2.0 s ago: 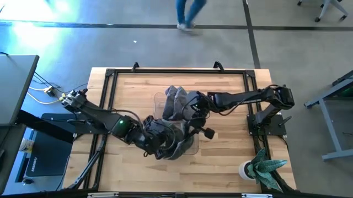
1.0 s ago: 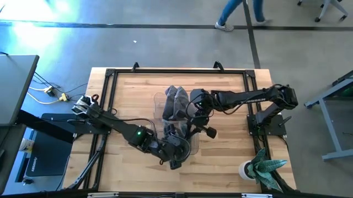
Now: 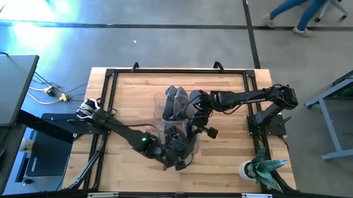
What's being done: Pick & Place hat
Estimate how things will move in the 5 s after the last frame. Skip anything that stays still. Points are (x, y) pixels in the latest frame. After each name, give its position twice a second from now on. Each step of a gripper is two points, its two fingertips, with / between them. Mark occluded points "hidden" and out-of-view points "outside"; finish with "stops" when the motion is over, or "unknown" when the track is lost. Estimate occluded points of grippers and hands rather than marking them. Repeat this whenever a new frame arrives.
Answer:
robot's left gripper: (193, 146)/(193, 146) (178, 146)/(178, 146) (173, 146)/(173, 146) (155, 139)/(155, 139) (156, 139)/(156, 139) (174, 141)/(174, 141) (172, 144)/(172, 144) (173, 144)/(173, 144) (166, 143)/(166, 143) (163, 146)/(163, 146) (166, 140)/(166, 140)
robot's right gripper: (187, 141)/(187, 141) (178, 134)/(178, 133) (170, 125)/(168, 123) (180, 124)/(176, 115) (188, 130)/(188, 129) (181, 128)/(181, 127) (184, 123)/(184, 121) (178, 121)/(178, 120) (183, 122)/(184, 121) (183, 123)/(184, 122) (205, 123)/(204, 121)

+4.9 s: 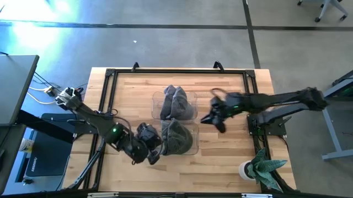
robot's left gripper: (163, 142)/(163, 142) (179, 127)/(179, 127) (182, 121)/(182, 121) (182, 120)/(182, 120) (179, 117)/(179, 117) (175, 113)/(175, 113) (173, 115)/(173, 115) (150, 106)/(150, 106) (138, 111)/(138, 111) (140, 119)/(140, 119) (140, 119)/(140, 119)
robot's right gripper: (199, 123)/(199, 121) (228, 130)/(227, 128) (233, 127)/(233, 127) (228, 123)/(228, 123) (224, 120)/(224, 120) stops

